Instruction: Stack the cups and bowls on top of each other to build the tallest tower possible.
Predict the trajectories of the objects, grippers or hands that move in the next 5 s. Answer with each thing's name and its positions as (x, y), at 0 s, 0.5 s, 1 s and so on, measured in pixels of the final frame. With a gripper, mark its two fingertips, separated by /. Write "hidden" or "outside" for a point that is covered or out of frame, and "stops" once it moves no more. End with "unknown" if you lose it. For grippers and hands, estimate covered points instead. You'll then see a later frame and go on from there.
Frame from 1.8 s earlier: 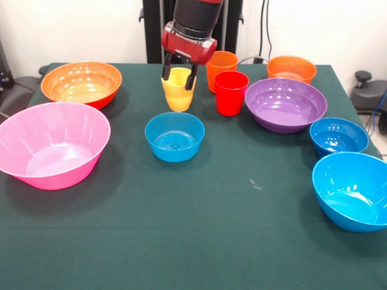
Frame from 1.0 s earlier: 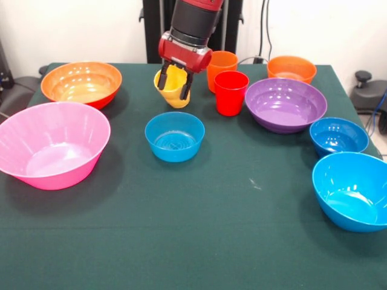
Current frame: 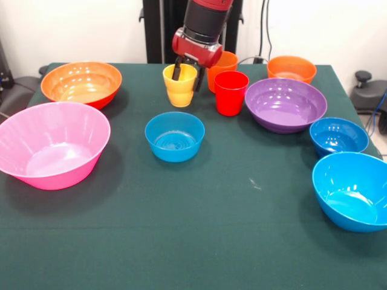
yellow cup: (180, 85) (174, 82) (177, 77) (191, 58) (196, 45) (183, 58) (166, 83) (172, 108) (175, 125) (176, 132) (176, 132)
gripper: (194, 90)/(179, 83) (191, 87)/(183, 84) (188, 85)/(188, 85) (202, 67)/(202, 67) (212, 50)/(212, 50) (201, 65)/(201, 65) (183, 91)/(183, 91) (189, 116)/(189, 116) (195, 139)/(195, 139) (192, 142)/(192, 142) (192, 142)/(192, 142)

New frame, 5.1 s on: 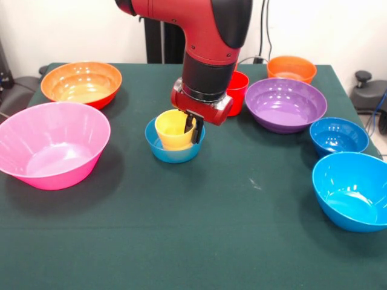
gripper: (192, 142)/(192, 142) (192, 141)/(192, 141) (192, 136)/(192, 136) (192, 132)/(192, 132) (192, 133)/(192, 133) (192, 134)/(192, 134) (201, 137)/(183, 129) (202, 136)/(183, 127) (205, 121)/(184, 112) (215, 104)/(193, 96) (257, 86)/(235, 80)

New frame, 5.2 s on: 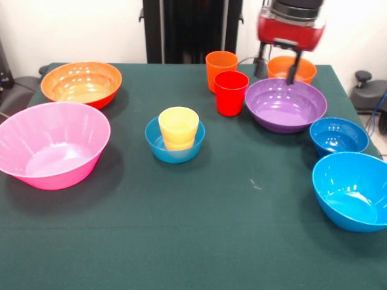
small dark blue bowl: (339, 139) (339, 139) (339, 139) (339, 139) (339, 139) (338, 138) (338, 134) (334, 135) (331, 138) (338, 140) (340, 143)
gripper: (278, 85)/(256, 79) (324, 95)/(300, 90) (332, 120)/(309, 115) (327, 143)/(304, 138) (342, 150)/(319, 144) (344, 150)/(321, 145) (334, 152)/(313, 146) (320, 147)/(300, 142) (317, 142)/(297, 136) (325, 139)/(305, 134) (334, 138)/(313, 133)

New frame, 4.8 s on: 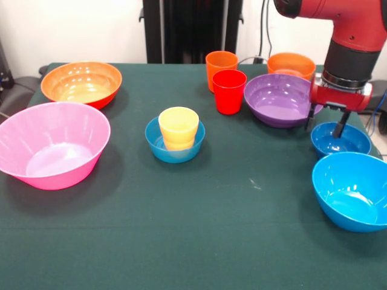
small dark blue bowl: (340, 143) (340, 143) (336, 136) (336, 132) (336, 132) (338, 132) (340, 132) (340, 135) (341, 141) stops
gripper: (334, 138)/(313, 133) (329, 139)/(309, 134) (323, 140)/(304, 135) (323, 141)/(304, 136) (323, 141)/(304, 136) (329, 139)/(309, 134) (331, 140)/(311, 135) (337, 135)/(315, 130) (342, 125)/(319, 119) (320, 132)/(298, 125) (306, 137)/(286, 131)

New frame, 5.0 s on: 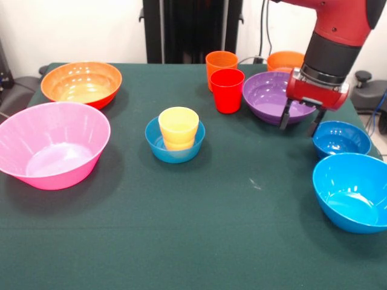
small dark blue bowl: (341, 141) (341, 141) (341, 141) (339, 141) (334, 141) (320, 139) (321, 139) (329, 142) (334, 146) stops
gripper: (308, 136)/(288, 130) (306, 137)/(286, 131) (313, 137)/(292, 130) (322, 136)/(300, 129) (313, 142)/(292, 136) (300, 146)/(281, 140) (304, 147)/(285, 140) (328, 144)/(307, 139) (343, 141)/(321, 136) (342, 139)/(320, 134) (340, 137)/(317, 131)

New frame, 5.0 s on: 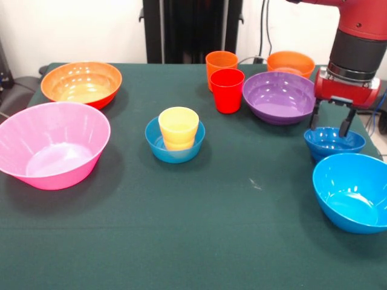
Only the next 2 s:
gripper: (340, 137)/(317, 131) (332, 136)/(310, 130) (331, 137)/(309, 131) (324, 143)/(302, 137) (321, 148)/(299, 142)

